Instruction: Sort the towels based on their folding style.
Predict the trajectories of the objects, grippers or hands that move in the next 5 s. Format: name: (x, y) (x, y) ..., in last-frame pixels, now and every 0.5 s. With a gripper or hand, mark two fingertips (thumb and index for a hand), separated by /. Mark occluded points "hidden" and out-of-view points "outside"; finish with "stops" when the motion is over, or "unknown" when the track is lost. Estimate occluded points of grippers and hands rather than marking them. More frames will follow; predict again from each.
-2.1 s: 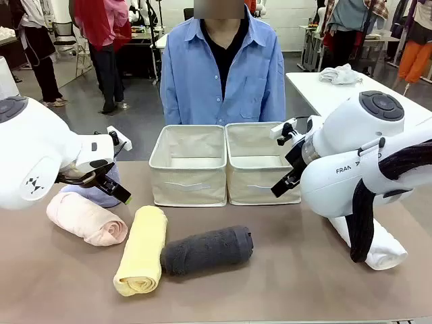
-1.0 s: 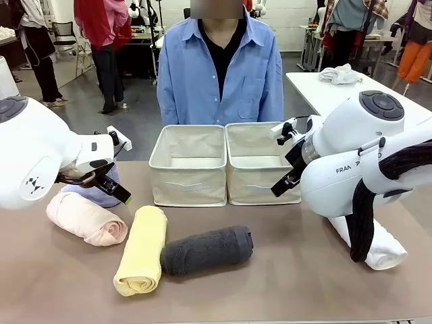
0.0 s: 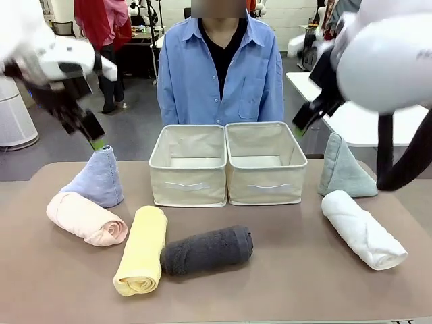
dark gray rolled towel: (207, 250) (207, 250) (207, 250) (207, 250) (207, 250) (207, 250) (207, 250) (207, 250) (207, 250) (207, 250) (213, 224)
hand on the right: outside outside outside outside outside outside outside outside (242, 104)/(237, 109) (198, 217)/(199, 238) (210, 214)/(205, 239)
robot's left gripper: (98, 149)/(75, 133) (86, 102)/(61, 84) (89, 110)/(65, 93) (49, 90)/(57, 87) outside outside outside outside outside outside outside
robot's right gripper: (326, 115)/(298, 133) (341, 67)/(307, 88) (339, 74)/(306, 94) (364, 79)/(363, 79) (422, 52)/outside (423, 68)/outside (422, 78)/outside stops

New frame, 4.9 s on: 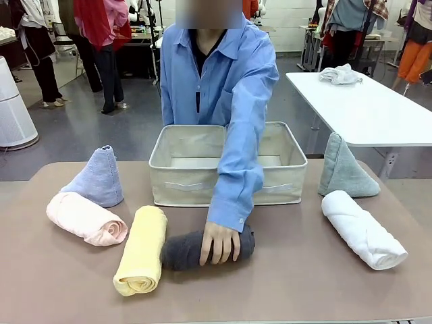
dark gray rolled towel: (208, 247) (232, 134) (254, 117) (255, 133) (257, 148) (257, 154) stops
blue triangular folded towel: (97, 180) (97, 180) (97, 180) (97, 180) (97, 180) (97, 180) (97, 179) (97, 178) (84, 143) (97, 134) (96, 131)
hand on the right: (206, 236)/(202, 265) (226, 126)/(217, 137) (251, 109)/(246, 120) (245, 124)/(245, 139) (238, 138)/(245, 158) (240, 130)/(247, 147) (248, 105)/(251, 116) (256, 81)/(254, 85) (253, 88)/(251, 92) (223, 111)/(221, 121) (184, 150)/(189, 169)
robot's left gripper: outside (33, 116)/(43, 104) (81, 146)/(92, 129) (91, 159)/(103, 142) (100, 174)/(112, 158) (107, 170)/(109, 169) (106, 173)/(110, 167) (106, 163)/(108, 161) (100, 120)/(102, 118) (99, 119)/(100, 116) (137, 107)/(137, 104)

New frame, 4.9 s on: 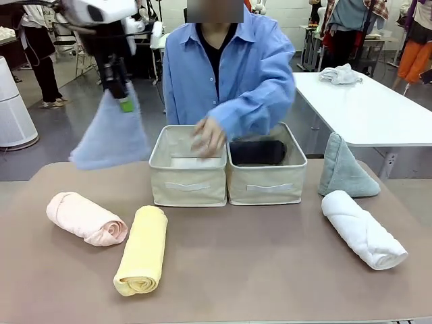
yellow rolled towel: (142, 250) (142, 250) (139, 246) (187, 112) (261, 99) (260, 148) (260, 158) stops
blue triangular folded towel: (113, 132) (28, 130) (3, 169) (17, 152) (79, 123) (143, 112) (162, 116) (183, 125) (196, 135) (200, 144) (190, 150)
hand on the left: outside outside outside outside outside (234, 120)/(239, 118) (236, 122)/(241, 120) (236, 122)/(241, 121) (239, 123)/(246, 124) (241, 124)/(251, 127) (241, 124)/(252, 128)
hand on the right: (194, 132)/(192, 149) (145, 222)/(176, 248) (136, 219)/(164, 255) (200, 112)/(191, 137) (266, 100)/(258, 109) (259, 137)/(254, 153) (253, 148)/(251, 164) (242, 159)/(250, 170) (235, 162)/(251, 171) (235, 162)/(252, 170) (236, 156)/(248, 167)
robot's left gripper: (123, 111)/(124, 108) (54, 106)/(56, 102) outside outside (107, 96)/(108, 93) (156, 87)/(157, 84) (161, 89)/(162, 86) (203, 105)/(204, 102) (218, 117)/(219, 114) (215, 127)/(216, 124) (205, 135)/(206, 132)

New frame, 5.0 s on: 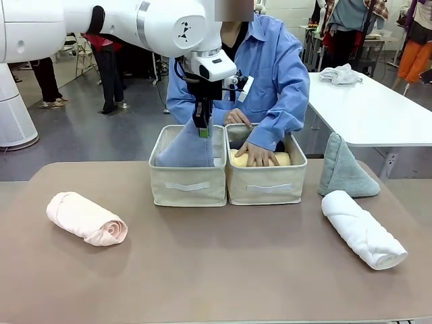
blue triangular folded towel: (190, 150) (194, 161) (197, 164) (201, 166) stops
hand on the left: (241, 124)/(252, 128) (241, 124)/(250, 128) (241, 124)/(251, 128) (241, 124)/(251, 128) (241, 124)/(251, 128) (225, 122)/(231, 121) (206, 123)/(210, 120) (206, 123)/(210, 121) (210, 122)/(215, 120) (196, 125)/(197, 125) (170, 130)/(165, 134)
hand on the right: (236, 156)/(248, 167) (236, 151)/(244, 166) (249, 154)/(253, 168) (261, 158)/(263, 170) (246, 162)/(255, 170) (240, 119)/(242, 126) outside outside outside outside outside
robot's left gripper: (205, 135)/(206, 132) (208, 149)/(209, 146) (208, 160)/(210, 147) (209, 157)/(211, 145) (209, 153)/(211, 137) (148, 112)/(155, 95) (95, 133)/(104, 113) (96, 131)/(105, 111) (51, 105)/(64, 88) outside outside

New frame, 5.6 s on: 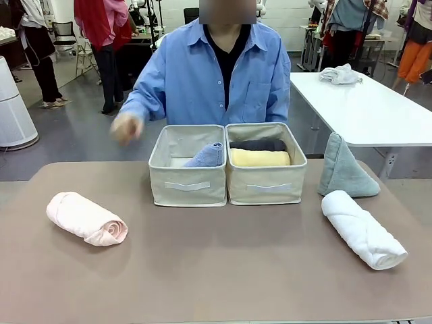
pink rolled towel: (86, 219) (87, 219) (100, 187) (178, 127) (267, 122) (264, 156) (263, 172) stops
hand on the left: (138, 136)/(126, 144) (109, 187)/(96, 200) (100, 187)/(86, 203) (172, 124)/(172, 137) (265, 113)/(278, 125) (262, 150)/(271, 162) (263, 163)/(272, 173) (271, 159)/(281, 167) (261, 145)/(271, 151) (226, 85)/(230, 89) (202, 83)/(200, 87)
robot's right gripper: (423, 80)/outside (387, 99)/(392, 104) (359, 119)/(371, 132) (359, 118)/(371, 131) (369, 114)/(380, 129) outside (368, 114)/(376, 132) (332, 116)/(340, 131) (335, 126)/(345, 139) (332, 134)/(342, 147) (333, 147)/(340, 157)

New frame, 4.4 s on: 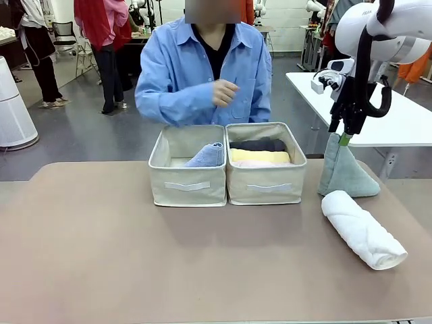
white rolled towel: (364, 230) (364, 230) (364, 230) (364, 230) (364, 230) (364, 230) (362, 226) (356, 216) (329, 180) (267, 103) (268, 139)
green triangular folded towel: (345, 171) (345, 171) (345, 171) (347, 165) (354, 142) (339, 132) (342, 130) hidden hidden (419, 142) (369, 138)
hand on the left: (232, 86)/(238, 89) (202, 82)/(199, 87) (203, 84)/(201, 88) (201, 86)/(200, 91) (210, 92)/(212, 96) (236, 116)/(250, 119) (271, 163)/(289, 173) (310, 184)/(337, 195) (314, 164)/(342, 177) (268, 84)/(281, 100) (276, 120)/(289, 136)
robot's right gripper: (333, 132)/(343, 145) (333, 143)/(342, 156) (332, 150)/(338, 158) (335, 152)/(337, 155) (352, 116)/(355, 118) (339, 101)/(341, 104) (402, 104)/(405, 107) outside outside outside (355, 112)/(358, 116)

